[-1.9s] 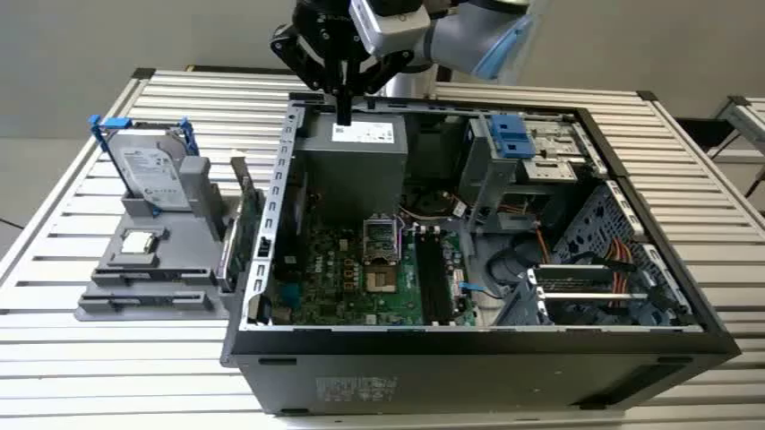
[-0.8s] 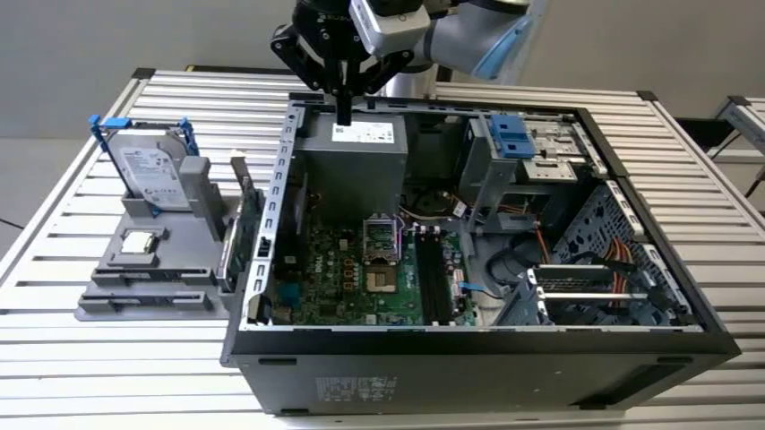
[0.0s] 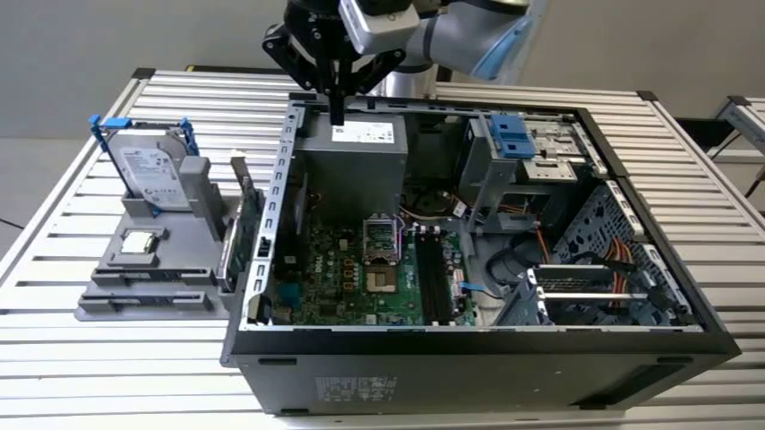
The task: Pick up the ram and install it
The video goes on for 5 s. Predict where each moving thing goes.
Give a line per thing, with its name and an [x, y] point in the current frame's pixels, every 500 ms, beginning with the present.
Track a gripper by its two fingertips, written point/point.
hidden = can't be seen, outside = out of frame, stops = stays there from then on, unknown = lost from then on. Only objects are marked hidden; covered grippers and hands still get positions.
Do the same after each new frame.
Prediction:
gripper: [338, 120]/[338, 120] [331, 120]/[331, 120] [324, 120]/[324, 120] [319, 120]/[319, 120] [313, 120]/[313, 120] [307, 119]/[307, 119] [301, 119]/[301, 119] [295, 119]/[295, 119] [289, 119]/[289, 119] [284, 119]/[284, 119] [278, 118]/[278, 118]

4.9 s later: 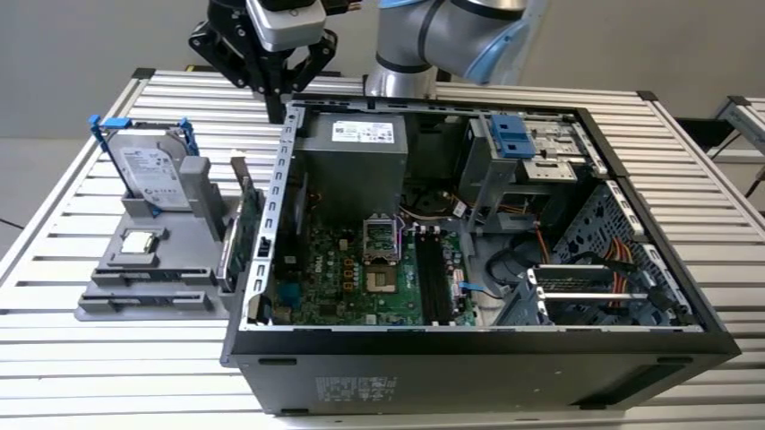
gripper: [279, 118]/[279, 118] [272, 118]/[272, 118] [264, 118]/[264, 118] [257, 118]/[257, 118] [250, 118]/[250, 118] [242, 117]/[242, 117] [235, 117]/[235, 117] [227, 117]/[227, 117] [219, 117]/[219, 117] [212, 116]/[212, 116] [205, 116]/[205, 116]

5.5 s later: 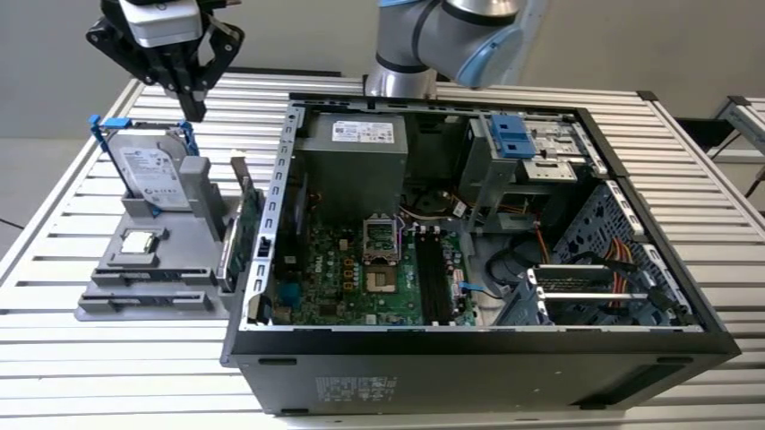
gripper: [197, 116]/[197, 116] [188, 116]/[188, 116] [181, 115]/[181, 115] [173, 115]/[173, 115] [164, 115]/[164, 115] [156, 115]/[156, 115] [147, 114]/[147, 114] [138, 114]/[138, 114] [130, 114]/[130, 114] stops

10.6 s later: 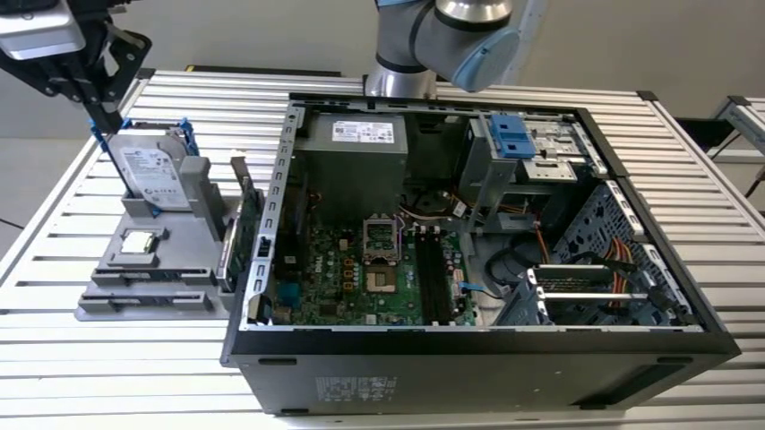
gripper: [114, 127]/[114, 127] [113, 129]/[113, 129] [113, 130]/[113, 130] [112, 131]/[112, 131] [110, 134]/[110, 134] [108, 137]/[108, 137] [106, 139]/[106, 139] [104, 142]/[104, 142] [102, 145]/[102, 145] [100, 150]/[100, 150] [97, 154]/[97, 154]

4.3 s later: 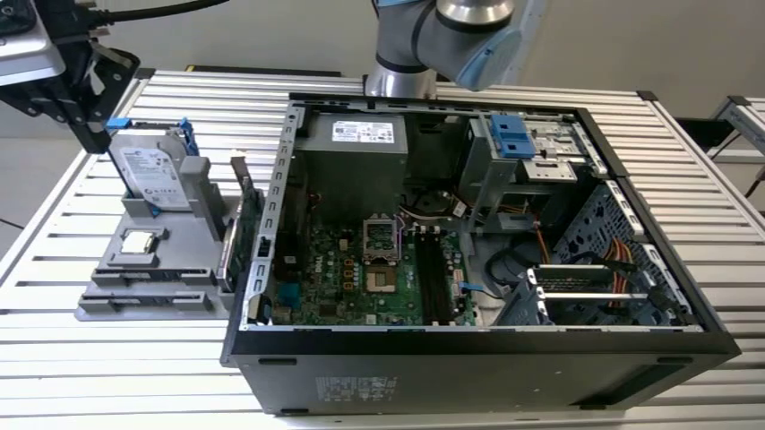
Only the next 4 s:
gripper: [101, 148]/[101, 148] [98, 152]/[98, 152] [95, 157]/[95, 157] [92, 162]/[92, 162] [89, 167]/[89, 167] [86, 171]/[86, 171] [84, 174]/[84, 174] stops

